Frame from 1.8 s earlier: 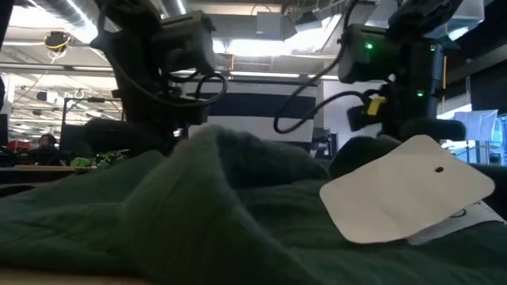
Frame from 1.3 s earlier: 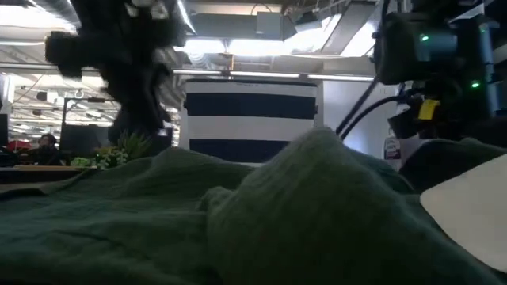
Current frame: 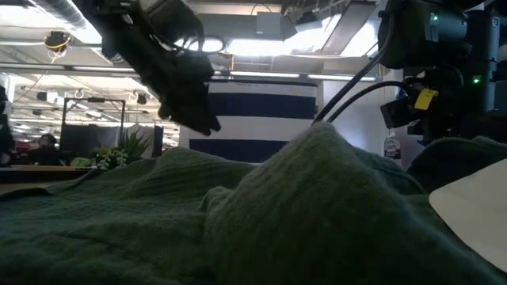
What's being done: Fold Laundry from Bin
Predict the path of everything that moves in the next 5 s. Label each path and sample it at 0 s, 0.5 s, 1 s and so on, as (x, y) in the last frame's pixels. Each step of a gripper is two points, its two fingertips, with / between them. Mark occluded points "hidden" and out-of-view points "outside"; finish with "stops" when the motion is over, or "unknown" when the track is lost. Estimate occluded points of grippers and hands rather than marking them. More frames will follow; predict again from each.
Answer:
robot's left gripper: (209, 135)/(218, 131) (200, 164)/(213, 160) (198, 168)/(201, 167) (171, 137)/(171, 137) (92, 149)/(92, 149) (112, 138)/(112, 138) (89, 145)/(89, 145) (113, 142)/(113, 142) (146, 119)/(150, 121) (154, 150)/(161, 152) (159, 169)/(167, 168)
robot's right gripper: (456, 193)/(445, 188) (457, 193)/(445, 188) (457, 193)/(445, 188) (457, 193)/(445, 188) (457, 193)/(444, 187) (462, 193)/(449, 188) (499, 194)/(484, 190) outside/(495, 188) (445, 158)/(434, 156) (357, 139)/(356, 138) (351, 139)/(349, 137)

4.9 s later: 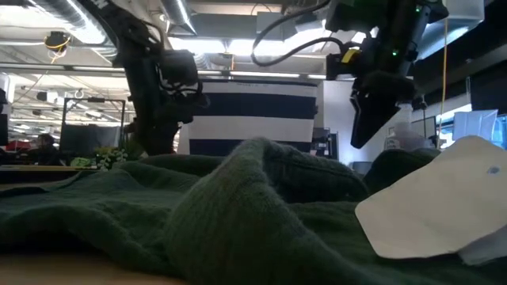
dark green shirt: (258, 213) (258, 213) (258, 213) (258, 213) (258, 213) (261, 210) (265, 203) stops
robot's left gripper: (161, 165)/(169, 165) (157, 173)/(163, 174) (163, 173)/(163, 173) (165, 172)/(165, 172) (165, 171)/(165, 171) (173, 129)/(173, 129) (155, 127)/(155, 127) (151, 144)/(151, 144) (153, 144)/(153, 144) stops
robot's right gripper: (352, 140)/(351, 138) (343, 139)/(343, 137) (327, 147)/(332, 147) (333, 180)/(338, 180) (330, 181)/(330, 181) (331, 144)/(331, 144) (353, 144)/(353, 144) (354, 144)/(354, 144) (353, 145)/(353, 145) stops

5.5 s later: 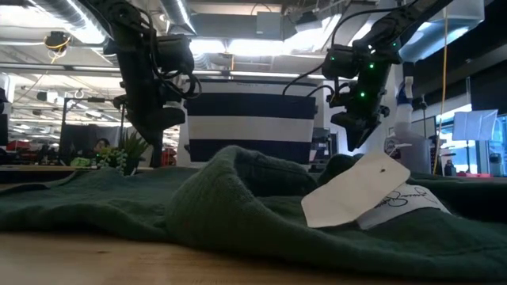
robot's left gripper: (151, 143)/(157, 147) (162, 124)/(167, 126) (177, 82)/(182, 81) (189, 66)/(193, 64) (189, 58)/(193, 55) (191, 57)/(194, 53) (191, 57)/(194, 53) (191, 57)/(194, 53) (190, 53)/(193, 49) (180, 31)/(183, 26) (170, 15)/(173, 10)
robot's right gripper: (349, 146)/(356, 143) (344, 133)/(350, 130) (334, 81)/(340, 82) (331, 66)/(337, 67) (331, 62)/(337, 63) (331, 63)/(337, 64) (332, 63)/(338, 65) (331, 62)/(337, 64) (333, 63)/(339, 64) (339, 52)/(345, 55) (342, 36)/(348, 39)

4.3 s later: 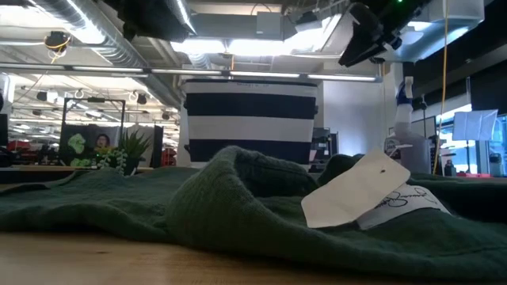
robot's left gripper: (183, 39)/(186, 34) (173, 20)/(175, 14) (163, 12)/(165, 7) (158, 10)/(160, 5) (148, 22)/(150, 16) (147, 21)/(149, 15) (146, 31)/(147, 26) (147, 17)/(149, 11) stops
robot's right gripper: (338, 58)/(344, 60) (342, 40)/(347, 43) (343, 37)/(348, 40) (345, 39)/(351, 43) (352, 20)/(357, 26) (348, 24)/(352, 30) (345, 17)/(349, 23) (345, 17)/(348, 23) (345, 17)/(348, 23) (343, 12)/(347, 19) (342, 8)/(346, 15)

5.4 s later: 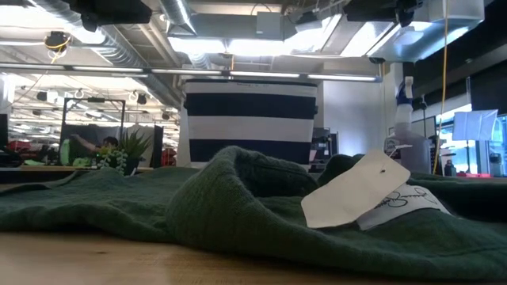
robot's right gripper: (341, 4)/(345, 12) (341, 4)/(345, 11) (341, 4)/(345, 11) (340, 2)/(345, 10) outside/(345, 7) outside/(345, 7) outside/(344, 6) outside/(344, 5) outside/(342, 3) stops

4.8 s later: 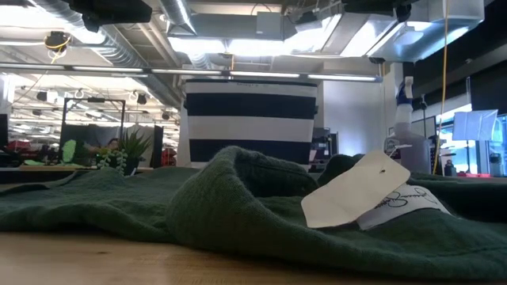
robot's left gripper: (150, 17)/(150, 11) (150, 17)/(150, 11) (150, 17)/(150, 11) (150, 17)/(150, 11) (150, 17)/(150, 11) (162, 28)/(162, 22) (163, 55)/(157, 48) (119, 88)/(102, 81) (82, 112)/(55, 103) (81, 129)/(9, 110) (58, 177)/outside
robot's right gripper: outside/(342, 3) outside/(342, 2) outside/(342, 3) outside/(342, 4) outside/(342, 3) outside/(338, 3) (340, 4)/(338, 13) (350, 46)/(342, 53) (382, 60)/(367, 70) (456, 68)/(426, 79) outside/(501, 121)

